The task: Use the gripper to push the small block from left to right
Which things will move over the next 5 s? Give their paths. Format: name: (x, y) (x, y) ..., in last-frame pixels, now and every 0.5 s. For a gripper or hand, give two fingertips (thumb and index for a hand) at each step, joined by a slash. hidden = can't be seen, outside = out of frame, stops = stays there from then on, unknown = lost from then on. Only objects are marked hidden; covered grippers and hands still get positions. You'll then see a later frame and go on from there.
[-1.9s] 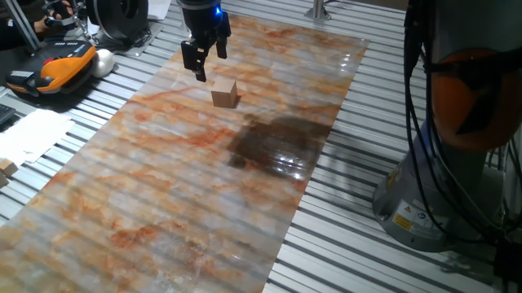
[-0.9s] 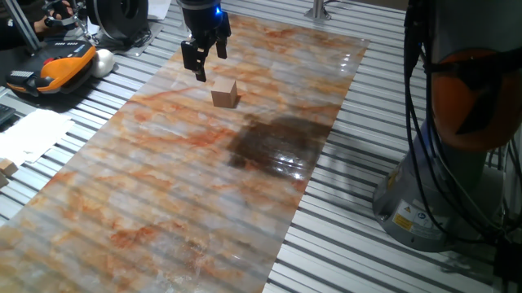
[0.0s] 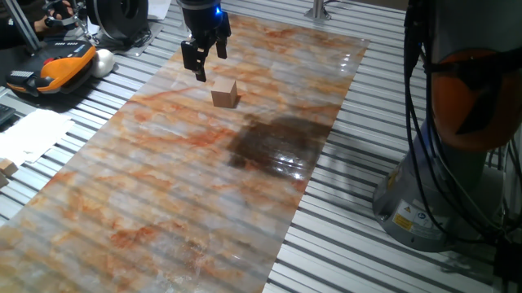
black robot gripper: (201, 80)/(223, 57) (204, 79)/(222, 63) (209, 77)/(219, 68) (212, 75)/(216, 72) (213, 75)/(215, 72) (213, 75)/(215, 72) (213, 75)/(215, 72) (213, 73)/(215, 71) (212, 64)/(214, 62) (211, 57)/(214, 55) (217, 48)/(220, 46)
human hand: (64, 14)/(70, 10) (64, 14)/(70, 10) (62, 15)/(70, 11) (60, 15)/(70, 11) (60, 15)/(70, 11) (54, 13)/(65, 8) (44, 8)/(54, 4) (35, 7)/(44, 2) outside outside outside

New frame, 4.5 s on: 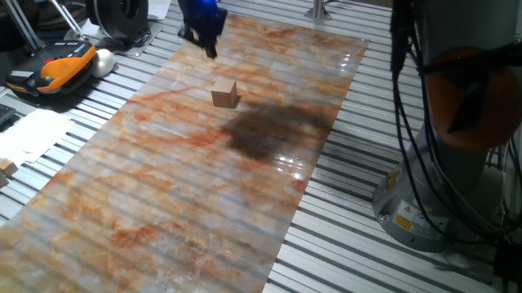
black robot gripper: (211, 57)/(214, 55) (217, 48)/(220, 46) (223, 39)/(226, 37) (229, 34)/(232, 33) (230, 41)/(232, 39) (227, 51)/(230, 49) (228, 61)/(230, 59) stops

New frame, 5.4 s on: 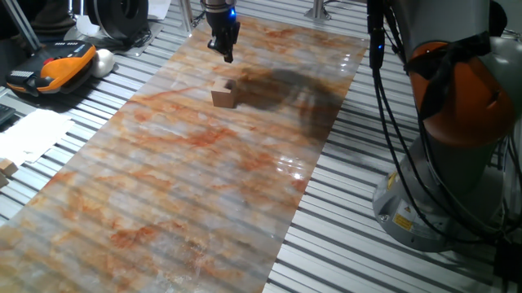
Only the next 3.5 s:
small wooden block: (224, 93) (224, 93) (224, 93) (223, 95) (223, 96) (220, 98) (219, 100) (218, 102)
black robot gripper: (228, 62)/(230, 60) (227, 67)/(229, 65) (226, 72)/(228, 71) (225, 78)/(227, 76) (224, 83)/(227, 81) (223, 85)/(225, 84) stops

